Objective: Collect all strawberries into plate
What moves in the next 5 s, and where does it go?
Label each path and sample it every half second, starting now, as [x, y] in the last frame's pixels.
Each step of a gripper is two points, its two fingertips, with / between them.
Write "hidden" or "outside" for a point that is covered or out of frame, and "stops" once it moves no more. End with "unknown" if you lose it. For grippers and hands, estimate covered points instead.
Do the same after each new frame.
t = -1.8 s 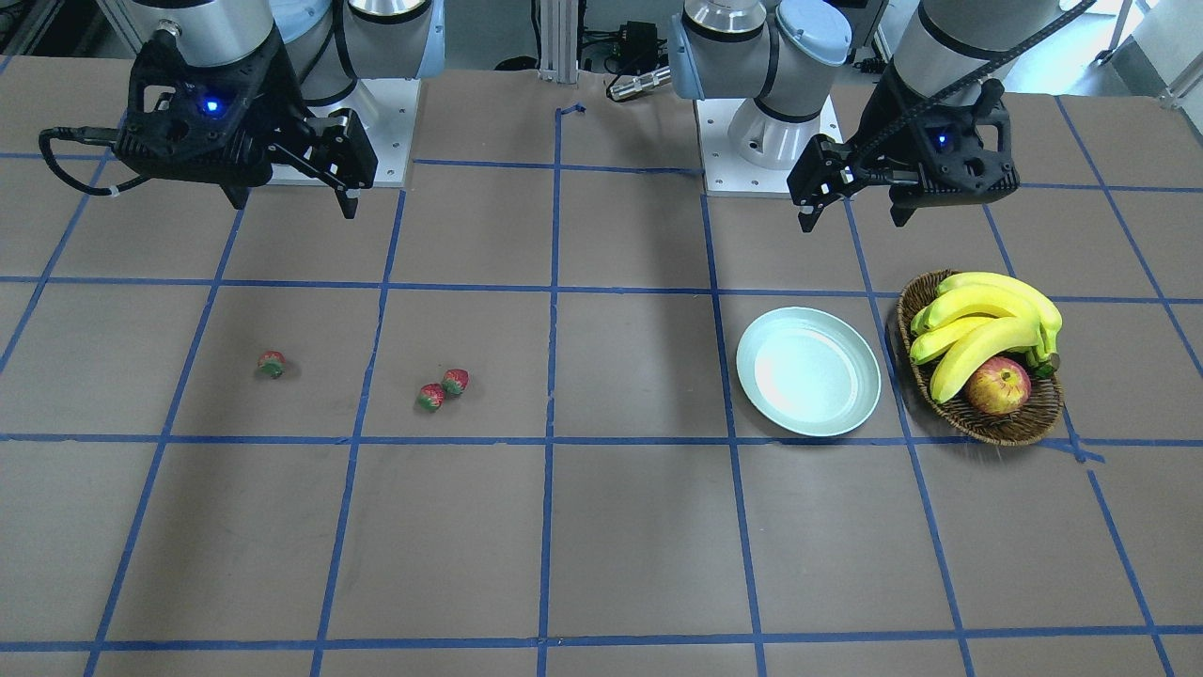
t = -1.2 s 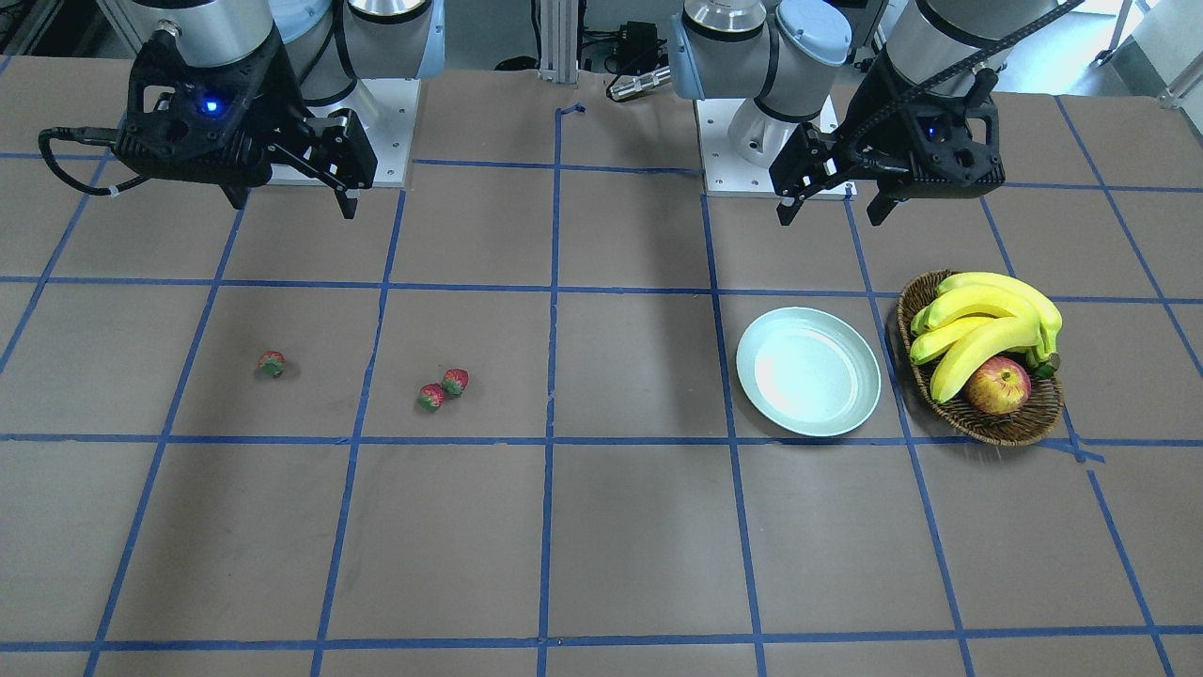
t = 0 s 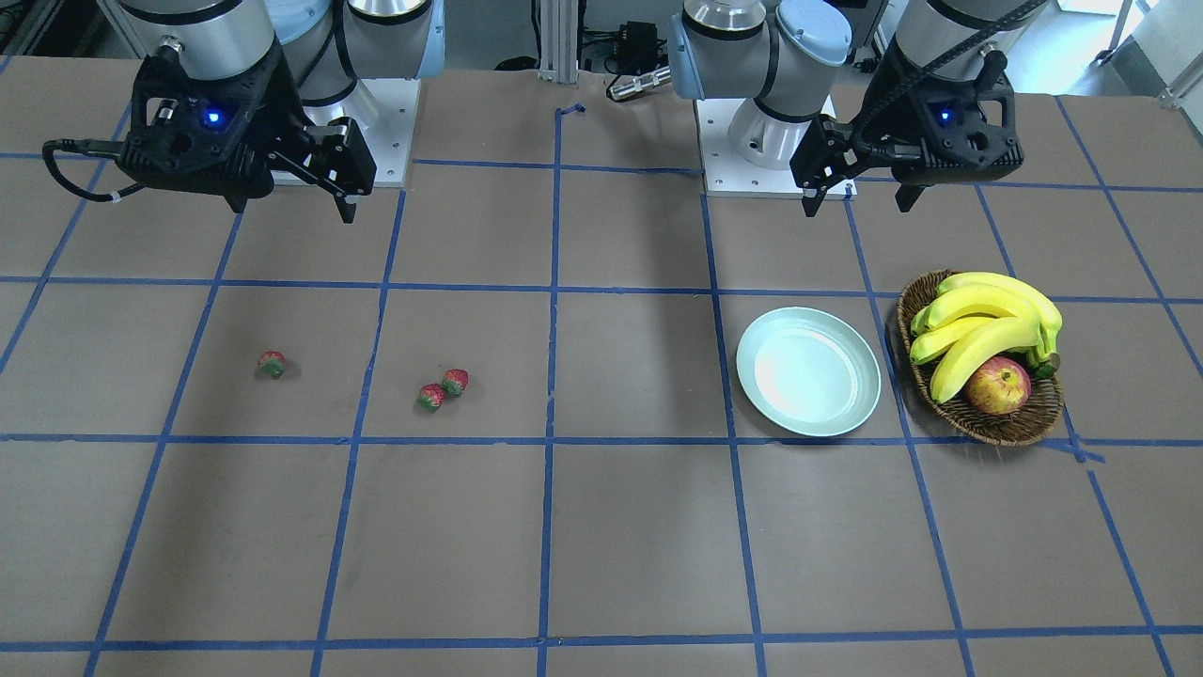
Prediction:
red strawberry: [455, 382] [455, 382] [455, 382] [455, 382] [455, 382] [455, 382] [455, 382] [455, 382] [453, 384] [455, 385] [488, 383]
robot's left gripper: [896, 204]/[811, 209] [895, 199]/[810, 204] [893, 197]/[808, 202] [889, 195]/[804, 199] [872, 195]/[787, 196] [854, 193]/[769, 193] stops
robot's right gripper: [347, 215]/[248, 206] [348, 215]/[249, 207] [345, 218]/[245, 209] [357, 246]/[261, 237] [422, 328]/[340, 317] [514, 368]/[447, 348] [517, 376]/[461, 358] [493, 381]/[444, 362] [475, 380]/[443, 366] [469, 383]/[450, 374] [482, 384]/[463, 377]

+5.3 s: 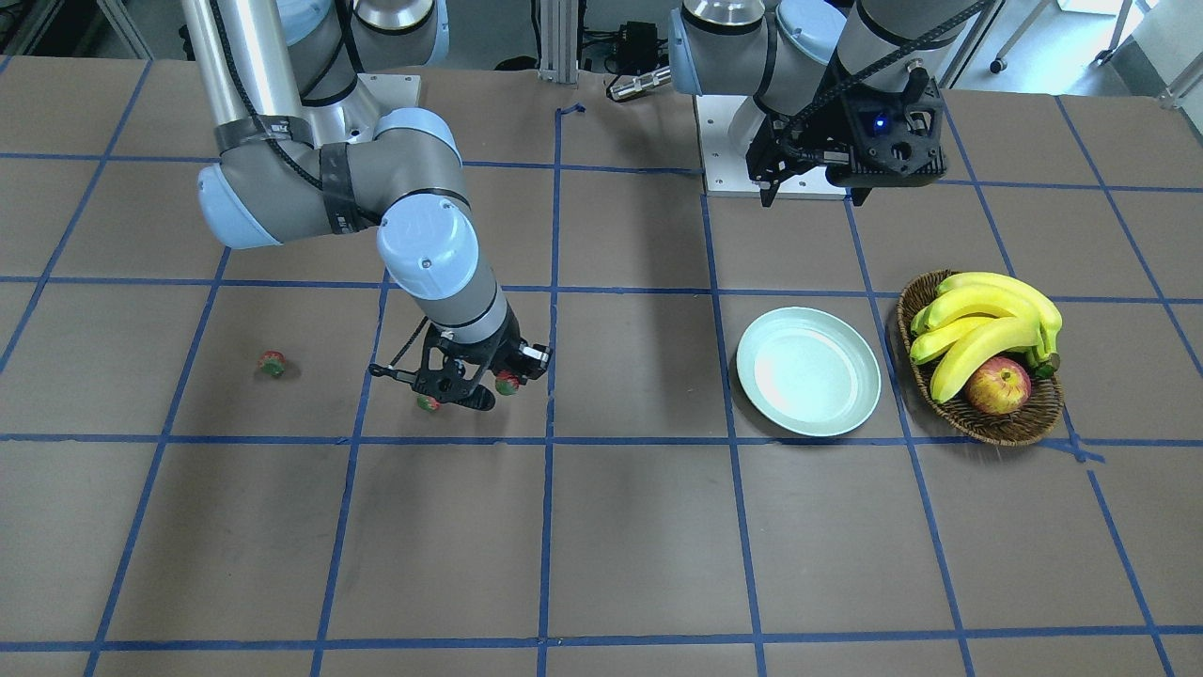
red strawberry: [506, 382] [560, 379] [614, 376] [642, 376] stops
red strawberry: [430, 397] [430, 397] [430, 397] [430, 397] [430, 397] [430, 397] [430, 397] [454, 391] [491, 383] [529, 374] [561, 370]
robot's right gripper: [521, 377]/[501, 372] [607, 368]/[586, 367] [649, 369]/[629, 369] [654, 366]/[617, 366] [643, 368]/[579, 368] [540, 401]/[470, 399] [461, 394]/[395, 392] [452, 393]/[412, 391] [451, 399]/[429, 397] [512, 384]/[491, 383] [602, 351]/[582, 352]

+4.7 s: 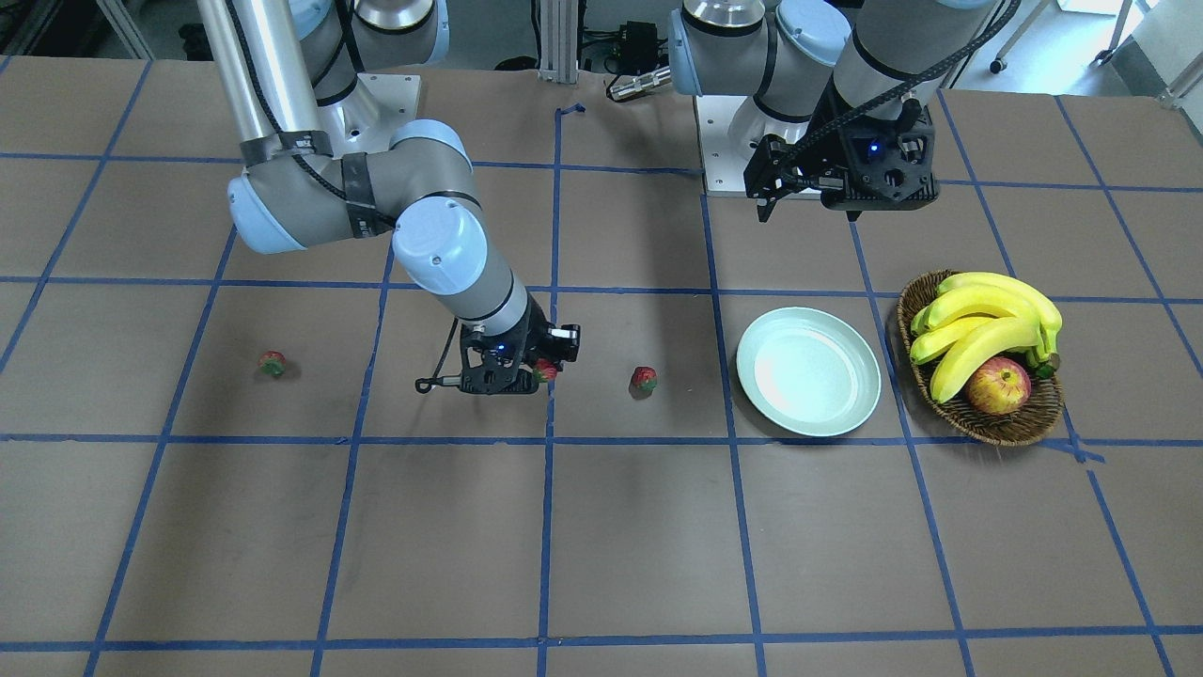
red strawberry: [545, 370] [574, 369] [603, 367] stops
robot's left gripper: [845, 212]/[764, 214] [846, 212]/[765, 213] [846, 212]/[765, 214] [847, 212]/[766, 213] [847, 213]/[766, 215] [847, 214]/[766, 215] [846, 215]/[765, 216] [847, 220]/[767, 221] [781, 265]/[707, 265] [728, 313]/[659, 314] [701, 354]/[636, 354]
robot's right gripper: [560, 365]/[540, 365] [618, 351]/[598, 353] [626, 353]/[595, 354] [611, 347]/[547, 349] [525, 322]/[453, 320] [446, 250]/[357, 243] [366, 221]/[265, 215] [328, 229]/[229, 226] [277, 296]/[196, 294] [302, 344]/[234, 344] [314, 356]/[255, 358]

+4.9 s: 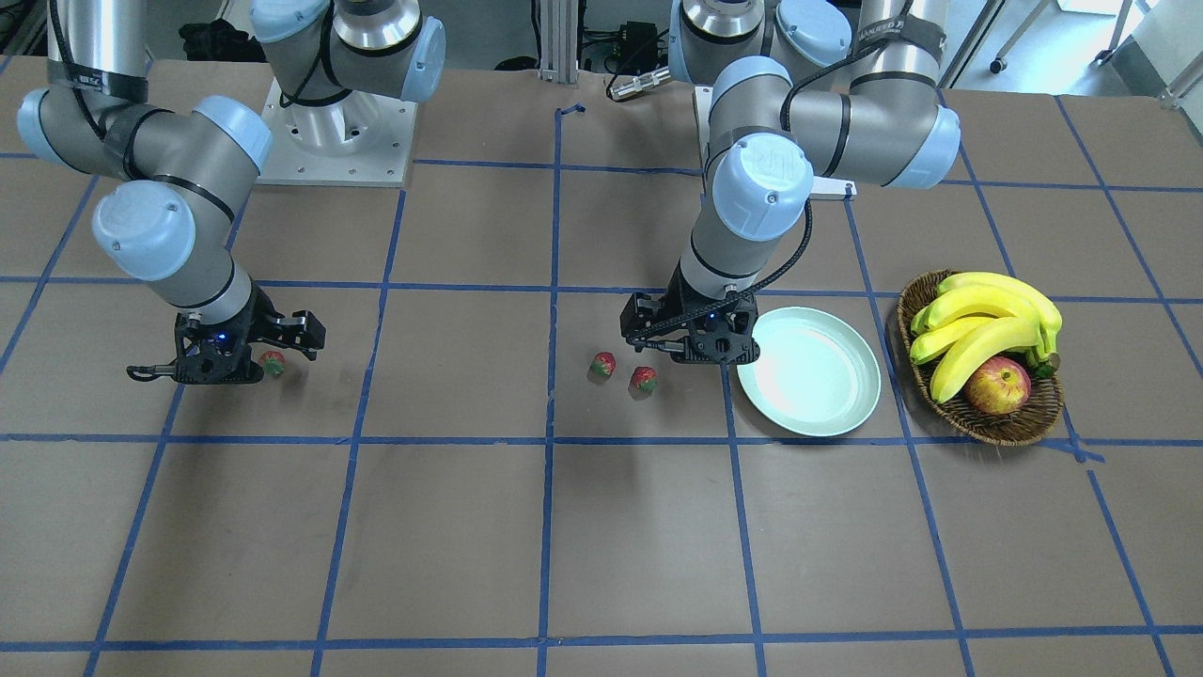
red strawberry: [643, 380] [643, 380] [643, 380] hidden hidden hidden hidden hidden hidden [791, 327] [791, 327]
red strawberry: [273, 363] [273, 363] [273, 363] [288, 367] [317, 370] [459, 363] [550, 364] [635, 365] [630, 372] stops
robot's left gripper: [706, 344]/[639, 344] [692, 369]/[629, 368] [679, 373]/[627, 372] [674, 374]/[628, 374] [665, 378]/[643, 378] [729, 385]/[705, 387] [830, 388]/[806, 393] [853, 379]/[830, 384] [852, 371]/[829, 376] [875, 349]/[818, 363] [851, 365]/[790, 379]
robot's right gripper: [314, 355]/[252, 356] [313, 359]/[255, 360] [305, 361]/[256, 361] [291, 361]/[268, 361] [332, 370]/[309, 370] [474, 362]/[452, 360] [583, 356]/[562, 355] [650, 363]/[628, 361] [648, 367]/[617, 363] [659, 359]/[609, 354] [616, 339]/[555, 332]

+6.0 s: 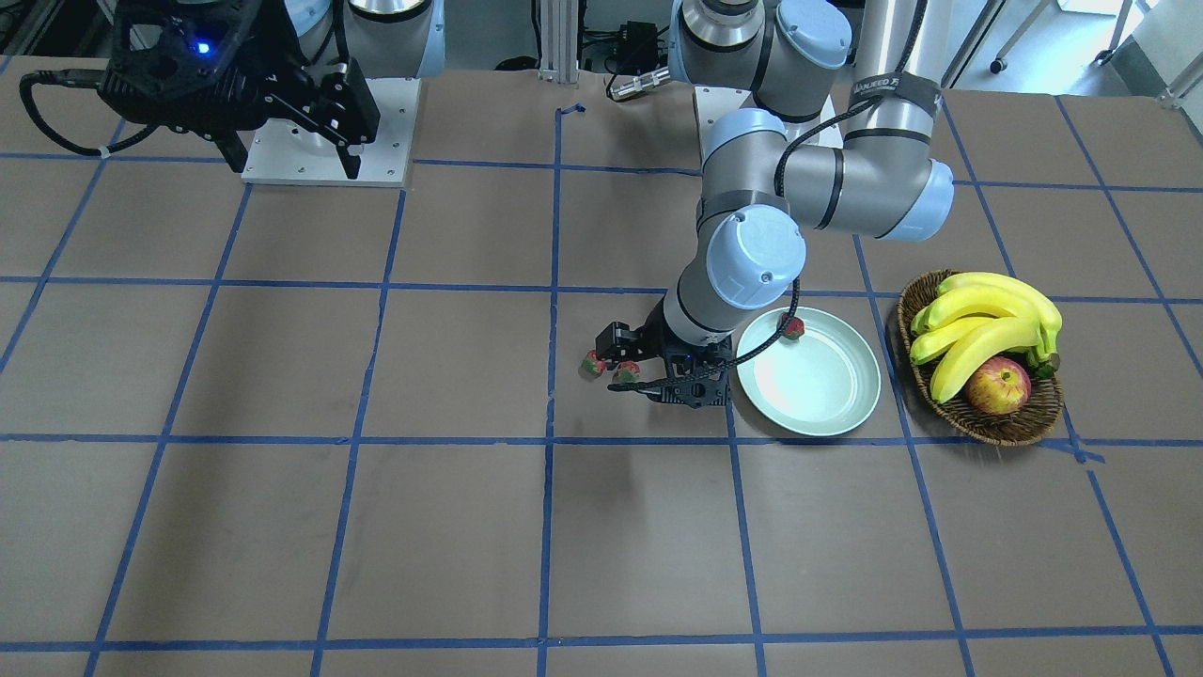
red strawberry: [626, 372] [626, 372] [626, 372] [627, 374] [630, 379] [633, 384] [635, 389] [635, 394] stops
robot's left gripper: [675, 365]/[611, 362] [660, 357]/[607, 353] [650, 357]/[612, 355] [647, 357]/[613, 355] [636, 357]/[622, 356] [629, 365]/[629, 365] [638, 370]/[620, 371] [659, 385]/[601, 389] [651, 383]/[607, 387] [641, 377]/[617, 380] [628, 382]/[627, 382]

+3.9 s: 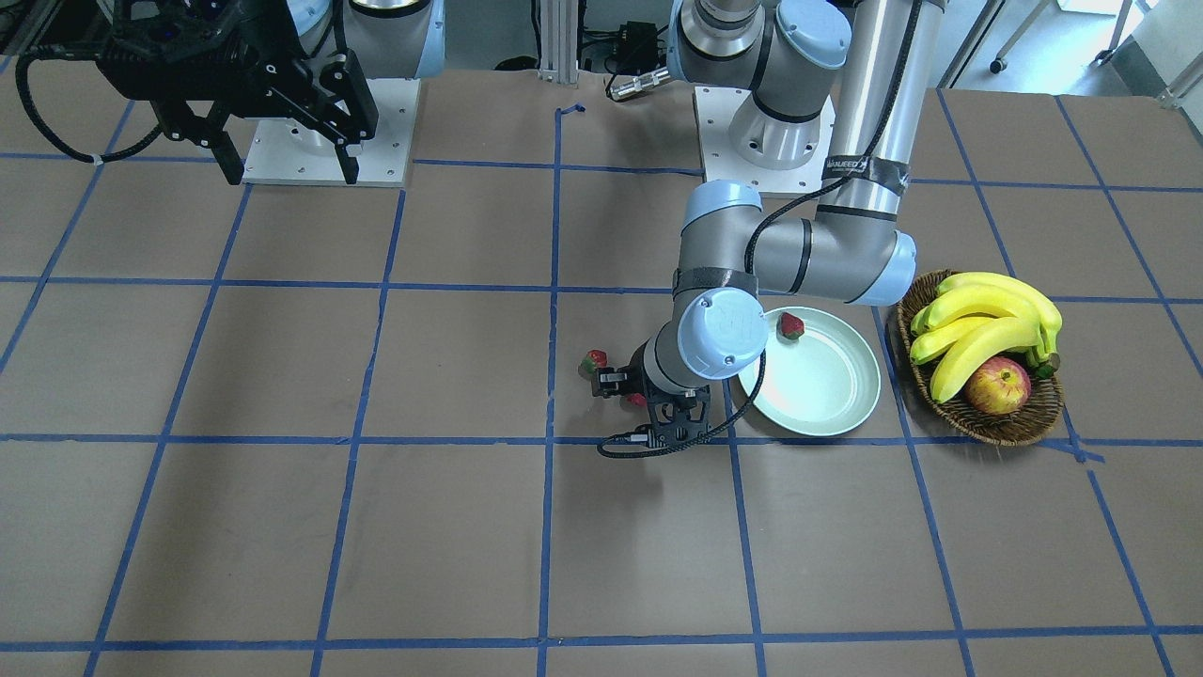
red strawberry: [635, 397] [638, 398] [640, 399] [643, 401] [644, 406] [645, 410] [644, 408] [643, 407] [641, 406] [664, 409] [698, 413]
robot's left gripper: [655, 385]/[604, 389] [641, 377]/[617, 380] [631, 381]/[623, 382] [630, 381]/[629, 381] [655, 388]/[614, 395] [671, 390]/[615, 400] [665, 388]/[620, 397] [659, 391]/[624, 398] [645, 395]/[631, 398] [649, 398]/[637, 400] [714, 392]/[702, 396]

